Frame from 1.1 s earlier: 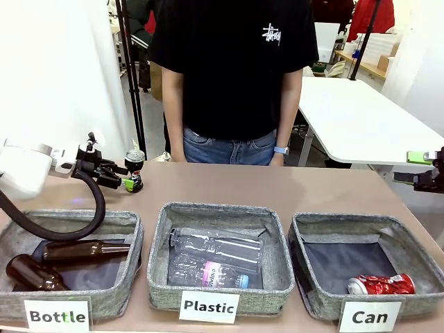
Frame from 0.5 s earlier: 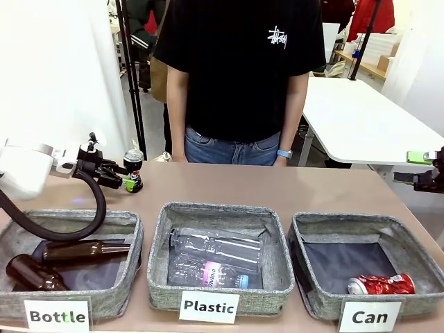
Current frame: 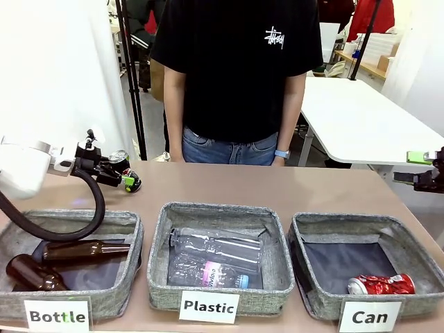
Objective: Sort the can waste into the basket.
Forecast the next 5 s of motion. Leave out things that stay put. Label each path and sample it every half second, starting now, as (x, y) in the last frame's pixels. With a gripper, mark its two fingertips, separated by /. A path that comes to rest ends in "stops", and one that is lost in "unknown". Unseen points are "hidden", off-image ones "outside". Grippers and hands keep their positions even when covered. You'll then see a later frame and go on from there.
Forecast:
crushed black Pepsi can: (126, 171) (128, 172) (131, 172) (131, 171) (128, 167) (101, 152) (43, 137) (15, 142) (100, 141) (273, 154) (367, 191)
robot's left gripper: (134, 183)/(130, 170) (137, 181)/(132, 169) (140, 178)/(134, 167) (143, 173)/(141, 169) (144, 172)/(142, 169) (133, 154)/(133, 154) (51, 146)/(51, 146) (38, 154)/(38, 154) (113, 155)/(113, 155) (317, 165)/(317, 165) (398, 212)/(398, 212)
robot's right gripper: (393, 175)/(406, 155) (393, 175)/(406, 155) (393, 175)/(406, 155) (393, 175)/(406, 155) (393, 175)/(406, 155) (393, 175)/(406, 155) (393, 175)/(406, 155) (393, 175)/(407, 155) (396, 175)/(408, 155) outside outside

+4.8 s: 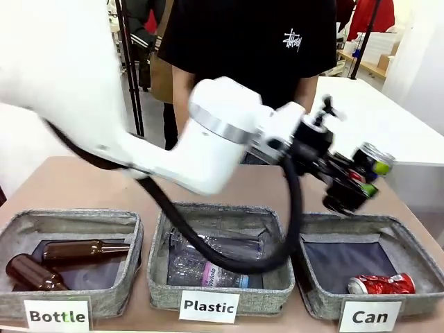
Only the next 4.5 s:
crushed black Pepsi can: (359, 180) (375, 202) (378, 202) (373, 215) (363, 260) (369, 257) stops
robot's left gripper: (381, 195)/(381, 195) (395, 217)/(395, 217) (396, 224)/(392, 210) (397, 227)/(393, 209) (394, 224)/(387, 197) (337, 178)/(324, 163) (188, 139)/(186, 147) (86, 132)/(94, 155) (69, 136)/(81, 160) (71, 134)/(82, 158)
robot's right gripper: outside outside outside outside outside outside outside (357, 178)/(360, 157) (346, 184)/(343, 158) (346, 181)/(345, 156)

